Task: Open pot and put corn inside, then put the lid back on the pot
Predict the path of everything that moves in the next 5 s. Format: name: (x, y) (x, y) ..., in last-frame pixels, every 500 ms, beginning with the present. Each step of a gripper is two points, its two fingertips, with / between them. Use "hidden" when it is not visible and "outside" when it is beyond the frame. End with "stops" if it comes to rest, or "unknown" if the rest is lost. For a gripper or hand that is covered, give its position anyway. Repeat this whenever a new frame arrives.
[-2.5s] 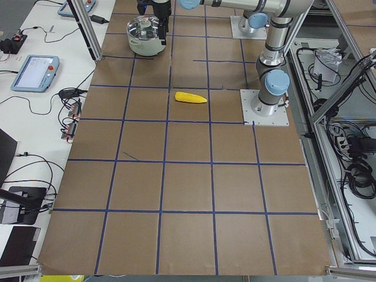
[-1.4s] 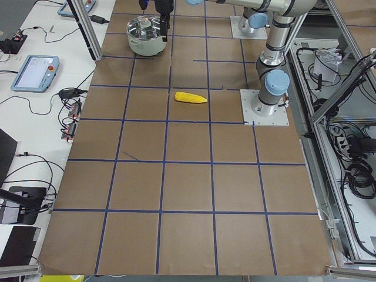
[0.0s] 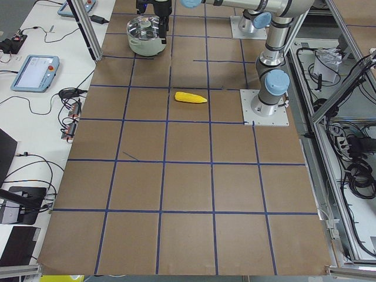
robot's left gripper: (164, 44)/(166, 32) (164, 44)/(167, 32) (164, 44)/(166, 32) (164, 44)/(166, 32) (164, 44)/(166, 32) (164, 44)/(166, 32) (164, 44)/(166, 32) (164, 44)/(166, 32) (165, 44)/(167, 32) (168, 57)/(171, 45) (175, 77)/(178, 64)
robot's right gripper: (139, 15)/(141, 7) (138, 20)/(141, 12) (138, 24)/(141, 16) (137, 26)/(141, 18) (140, 26)/(143, 18) (143, 27)/(146, 18) (143, 27)/(146, 20) (143, 26)/(145, 22) (143, 24)/(145, 19) (148, 14)/(149, 9) outside

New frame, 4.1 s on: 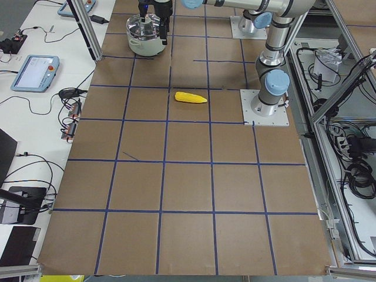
yellow corn cob: (190, 98) (190, 98) (190, 98) (190, 97) (189, 96) (188, 96) (182, 86) (169, 63) (156, 43) (150, 34) (147, 28)
glass pot lid: (145, 25) hidden hidden hidden hidden hidden (187, 0) stops
robot's left gripper: (165, 45)/(167, 33) (169, 61)/(172, 49) (177, 80)/(179, 67) (179, 95)/(182, 83) (181, 103)/(184, 92) (182, 102)/(184, 95) (178, 94)/(179, 91) (162, 68)/(163, 64) (147, 45)/(148, 41) (140, 35)/(141, 32) (140, 32)/(141, 29)
robot's right gripper: (143, 23)/(145, 18) (149, 11)/(151, 6) outside outside outside outside outside stops

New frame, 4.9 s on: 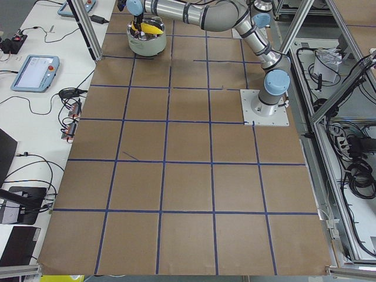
glass pot lid: (187, 0) (187, 0) (187, 0) (186, 0) (181, 1) (176, 2) (167, 6) (153, 17) (149, 20) (146, 23) (143, 26)
robot's left gripper: (140, 33)/(141, 29) (138, 30)/(139, 27) (138, 30)/(140, 27) (136, 32)/(140, 22) (138, 32)/(142, 22) (141, 34)/(143, 23) (153, 40)/(155, 29) (164, 43)/(166, 31) (166, 42)/(168, 30) (165, 44)/(167, 33) (165, 44)/(166, 33)
robot's right gripper: outside outside outside outside outside outside (163, 4)/outside (151, 15)/(151, 11) (145, 22)/(146, 17) stops

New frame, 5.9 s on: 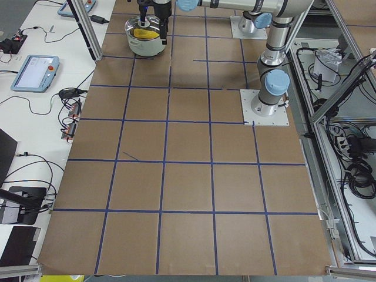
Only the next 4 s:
robot's right gripper: (143, 26)/(143, 22) (143, 26)/(143, 22) (144, 26)/(144, 22) (144, 27)/(144, 22) (142, 24)/(143, 16) (139, 12)/(140, 4) outside outside outside

